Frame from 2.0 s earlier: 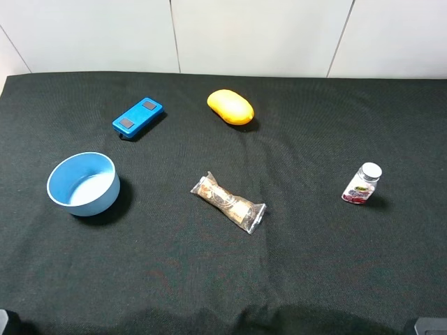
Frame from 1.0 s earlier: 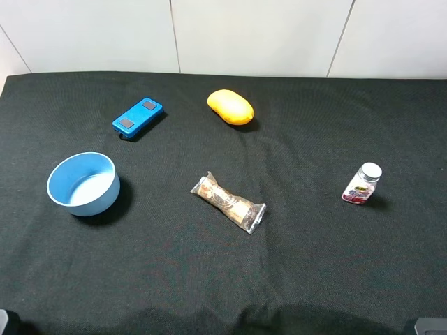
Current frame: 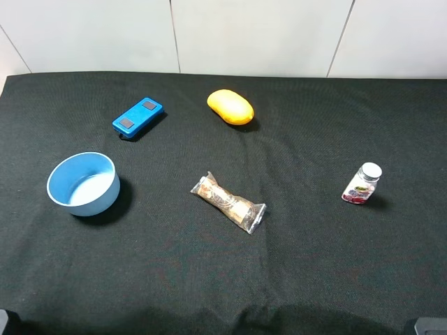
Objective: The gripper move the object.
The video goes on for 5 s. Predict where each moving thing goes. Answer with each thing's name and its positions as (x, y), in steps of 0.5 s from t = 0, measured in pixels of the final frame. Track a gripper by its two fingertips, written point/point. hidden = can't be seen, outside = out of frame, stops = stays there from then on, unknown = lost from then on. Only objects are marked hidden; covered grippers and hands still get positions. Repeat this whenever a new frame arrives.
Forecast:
light blue bowl: (84, 184) (84, 184) (84, 184) (84, 184) (84, 184) (84, 184) (84, 184) (84, 184) (87, 184) (92, 178) (97, 152)
black robot gripper: outside outside (43, 190)/(42, 179) (75, 201)/(66, 182) (108, 212)/(91, 185) (123, 219)/(103, 189) (117, 221)/(100, 193) (113, 214)/(103, 200) (110, 210)/(106, 203) (115, 202)/(111, 197) (121, 175)/(117, 170)

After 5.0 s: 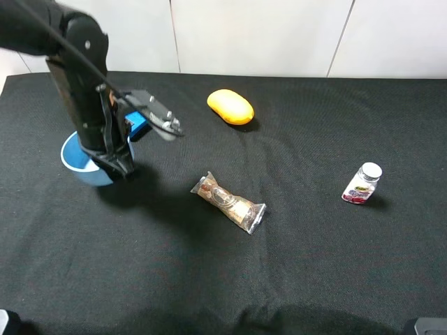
light blue bowl: (97, 155) (102, 114) (129, 72) (183, 61) (221, 66) (247, 77) (273, 88) (285, 97) (292, 102) (297, 105) (297, 105)
black robot gripper: (120, 179)/(117, 174) (128, 137)/(124, 132) (155, 95)/(151, 90) (205, 83)/(202, 78) (240, 87)/(237, 83) (263, 96)/(261, 93) (287, 106)/(284, 103) (297, 114)/(294, 111) (300, 120)/(293, 110) (305, 124)/(288, 104) (306, 120)/(284, 95)

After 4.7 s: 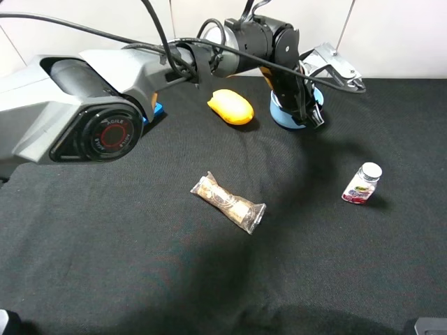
black robot gripper: (307, 126)/(286, 101) (306, 114)/(283, 90) (303, 99)/(278, 74) (298, 82)/(271, 54) (284, 62)/(253, 26) (218, 78)/(180, 25) (108, 134)/(67, 59) outside outside outside outside

